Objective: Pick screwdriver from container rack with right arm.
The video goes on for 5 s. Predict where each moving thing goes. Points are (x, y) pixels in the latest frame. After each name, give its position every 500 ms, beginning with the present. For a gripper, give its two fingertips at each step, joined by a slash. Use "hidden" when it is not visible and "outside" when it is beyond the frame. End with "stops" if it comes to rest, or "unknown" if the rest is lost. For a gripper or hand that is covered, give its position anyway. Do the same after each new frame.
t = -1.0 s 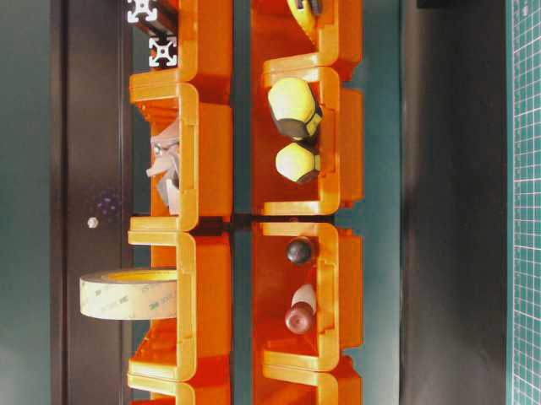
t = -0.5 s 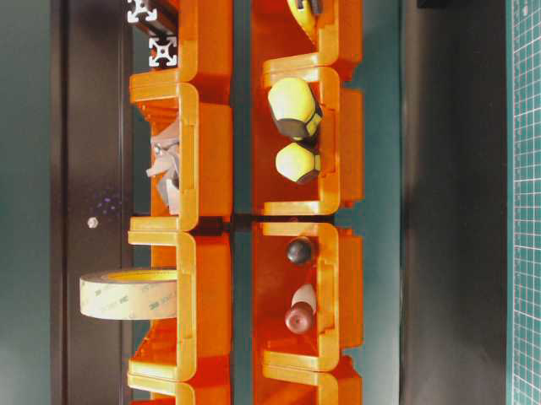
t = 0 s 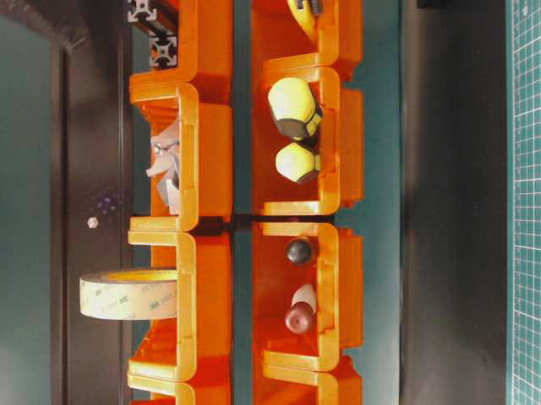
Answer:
large yellow and black screwdriver: (297, 111) (297, 111) (297, 111) (297, 111) (294, 109) (291, 108) (254, 95) (195, 59) (237, 66) (349, 111) (461, 155)
black gripper: (71, 49)/(86, 37) (127, 70)/(134, 59) (175, 53)/(183, 39) (213, 76)/(291, 49) (238, 96)/(319, 71) (260, 113)/(321, 95) (235, 104)/(282, 94) (169, 52)/(210, 43) (204, 57)/(252, 39) (315, 115)/(377, 84) (426, 173)/(503, 129)

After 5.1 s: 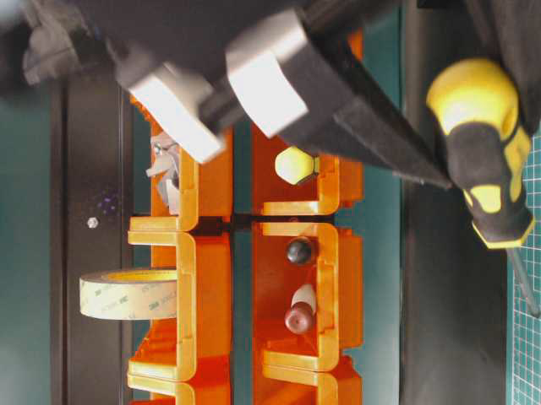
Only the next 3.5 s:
black gripper: (451, 186)/(531, 139) (488, 174)/(535, 134) (525, 162)/(539, 129) (527, 134)/(520, 90) (425, 113)/(406, 74) (245, 69)/(292, 51) outside outside

